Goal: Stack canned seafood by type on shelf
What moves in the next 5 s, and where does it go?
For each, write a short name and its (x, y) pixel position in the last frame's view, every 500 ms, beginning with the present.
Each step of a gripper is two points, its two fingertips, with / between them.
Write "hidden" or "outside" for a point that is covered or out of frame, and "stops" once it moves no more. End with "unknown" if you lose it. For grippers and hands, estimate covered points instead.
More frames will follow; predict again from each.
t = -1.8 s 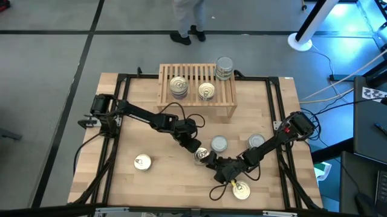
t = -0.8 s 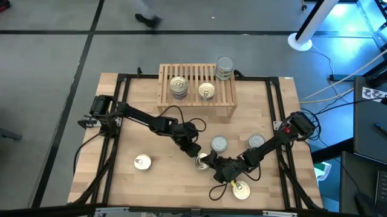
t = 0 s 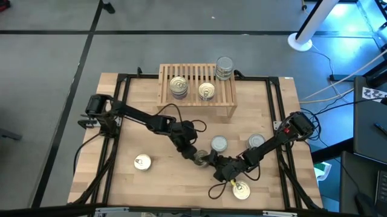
gold pull-tab seafood can: (201, 159) (201, 158) (200, 143) (192, 110) (186, 95) (188, 87) (196, 84) (206, 83) (206, 87) (207, 90) (206, 90)
robot's left gripper: (193, 158)/(194, 160) (191, 151)/(192, 153) (190, 139)/(190, 141) (194, 125)/(193, 128) (191, 106)/(191, 109) (191, 100)/(192, 103) (193, 103)/(193, 105) (198, 105)/(199, 107) (208, 103)/(209, 105) (210, 99)/(210, 101) (209, 97)/(210, 99)
robot's right gripper: (206, 162)/(202, 159) (205, 161)/(202, 158) (203, 147)/(202, 143) (193, 113)/(194, 107) (189, 98)/(189, 92) (190, 90)/(190, 85) (198, 88)/(197, 83) (209, 88)/(209, 82) (210, 93)/(209, 86) (210, 96)/(208, 90) (208, 98)/(207, 91)

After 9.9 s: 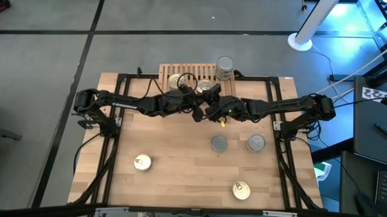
blue-labelled seafood can: (143, 163) (143, 163) (143, 163) (143, 163) hidden (143, 163) hidden hidden hidden hidden (149, 170)
robot's left gripper: (206, 96)/(207, 98) (206, 96)/(207, 97) (207, 101)/(208, 103) (193, 129)/(193, 132) (167, 163)/(168, 165) (151, 173)/(152, 175) (144, 163)/(146, 166) (138, 154)/(143, 159) (135, 153)/(139, 158) (138, 158)/(140, 161) (145, 163)/(145, 163)
robot's right gripper: (205, 99)/(203, 92) (205, 99)/(203, 92) (205, 106)/(203, 99) (203, 122)/(202, 115) (201, 143)/(197, 135) (201, 146)/(197, 137) (201, 146)/(197, 137) (202, 151)/(198, 143) (203, 152)/(198, 143) (203, 152)/(198, 143) (207, 157)/(201, 150)

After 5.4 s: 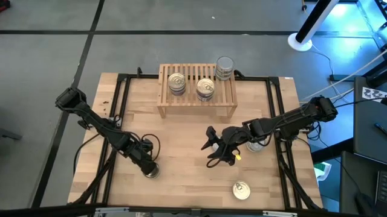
blue-labelled seafood can: (151, 170) (151, 170) (153, 171) (157, 171) (163, 166) (174, 163) (176, 157) (178, 155) (177, 157) (177, 159) (176, 161)
robot's left gripper: (146, 163)/(147, 164) (145, 163)/(148, 165) (148, 164)/(150, 166) (150, 166)/(150, 166) (158, 161)/(158, 161) (167, 158)/(167, 158) (171, 154)/(171, 154) (173, 154)/(173, 154) (173, 154)/(173, 154) (175, 154)/(175, 154) (171, 150)/(171, 150)
robot's right gripper: (208, 157)/(202, 150) (208, 157)/(202, 150) (208, 160)/(202, 153) (201, 166)/(194, 160) (195, 167)/(188, 162) (191, 167)/(185, 162) (194, 166)/(188, 162) (192, 163)/(186, 158) (188, 159)/(182, 154) stops

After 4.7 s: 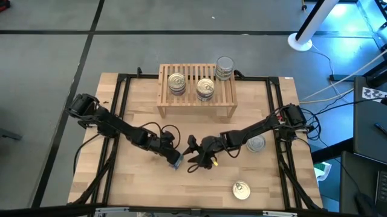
robot's left gripper: (176, 153)/(176, 153) (168, 150)/(168, 150) (171, 158)/(171, 158) (176, 167)/(177, 170) (167, 164)/(173, 172) (168, 161)/(174, 169) (171, 160)/(177, 168) (173, 158)/(180, 166) (175, 156)/(182, 163) (173, 155)/(180, 162) (170, 153)/(176, 161)

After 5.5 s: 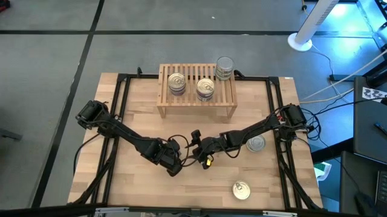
blue-labelled seafood can: (174, 156) (172, 152) (169, 145) (174, 133) (177, 98) (177, 79) stops
robot's left gripper: (170, 154)/(174, 160) (168, 151)/(172, 157) (163, 145)/(167, 152) (170, 134)/(174, 142) (173, 94)/(177, 103) (173, 77)/(175, 85) (178, 78)/(177, 85) (173, 78)/(171, 86) (172, 77)/(171, 85) (172, 77)/(172, 86) (177, 77)/(178, 86)
robot's right gripper: (189, 156)/(185, 147) (194, 155)/(190, 147) (202, 152)/(197, 144) (216, 140)/(212, 130) (230, 126)/(228, 115) (235, 124)/(233, 112) stops

